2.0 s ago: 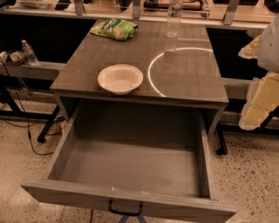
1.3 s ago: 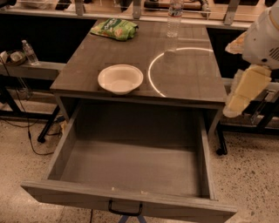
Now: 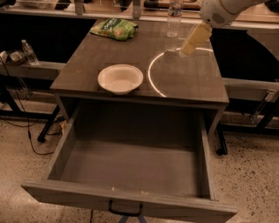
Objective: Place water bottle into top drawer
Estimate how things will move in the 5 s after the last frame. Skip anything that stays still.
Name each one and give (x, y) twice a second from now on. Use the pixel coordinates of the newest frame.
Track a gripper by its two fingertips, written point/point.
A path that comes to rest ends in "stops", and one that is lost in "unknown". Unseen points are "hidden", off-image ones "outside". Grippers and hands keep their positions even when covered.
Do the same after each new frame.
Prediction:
robot gripper: (182, 55)/(199, 3) (174, 51)/(193, 5) (168, 39)/(187, 5) (164, 32)/(184, 4) (167, 28)/(187, 3) (162, 28)/(184, 4) (156, 26)/(182, 5) (153, 25)/(183, 7) (153, 26)/(187, 9) (154, 27)/(190, 11) (152, 27)/(189, 12)

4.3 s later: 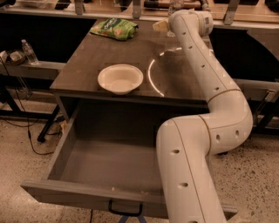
clear plastic water bottle: (175, 16) (175, 16) (175, 16) (175, 16) (175, 16) (175, 16) (168, 15) (168, 15) (168, 13) (176, 9) (189, 7)
robot gripper: (154, 27)/(191, 10) (153, 27)/(190, 11) (152, 26)/(189, 12) (150, 26)/(187, 13) (150, 25)/(187, 13) (151, 24)/(186, 13) (159, 20)/(174, 15) (161, 19)/(173, 15) (162, 18)/(174, 13) (170, 13)/(182, 9) (183, 10)/(193, 6)

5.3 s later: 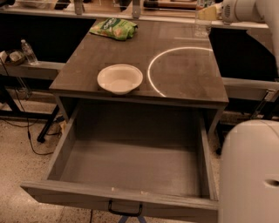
clear plastic water bottle: (204, 11) (210, 17) (216, 22) (222, 28) (233, 42) (246, 60) (249, 68) (248, 77) (233, 107) (215, 130) (213, 129)
robot gripper: (199, 15)/(207, 8) (205, 24)/(212, 16) (211, 31)/(217, 23) (217, 36)/(222, 28) (227, 51)/(232, 42) (240, 70)/(244, 60) (242, 78)/(246, 68) (243, 89)/(246, 77) (228, 120)/(232, 106) (211, 143)/(216, 128) (210, 143)/(215, 127)

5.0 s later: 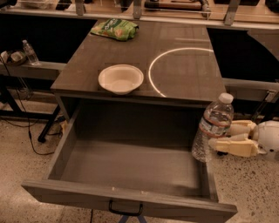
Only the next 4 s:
clear plastic water bottle: (213, 129) (193, 132) (173, 136) (164, 144) (153, 149) (141, 152) (129, 156) (127, 173) (127, 165)
robot gripper: (210, 143)/(215, 127) (191, 146)/(196, 129) (171, 149)/(177, 131) (166, 157)/(169, 137) (164, 164)/(169, 135) (164, 170)/(172, 129) (165, 176)/(175, 123) (186, 169)/(205, 113) (217, 159)/(250, 101)

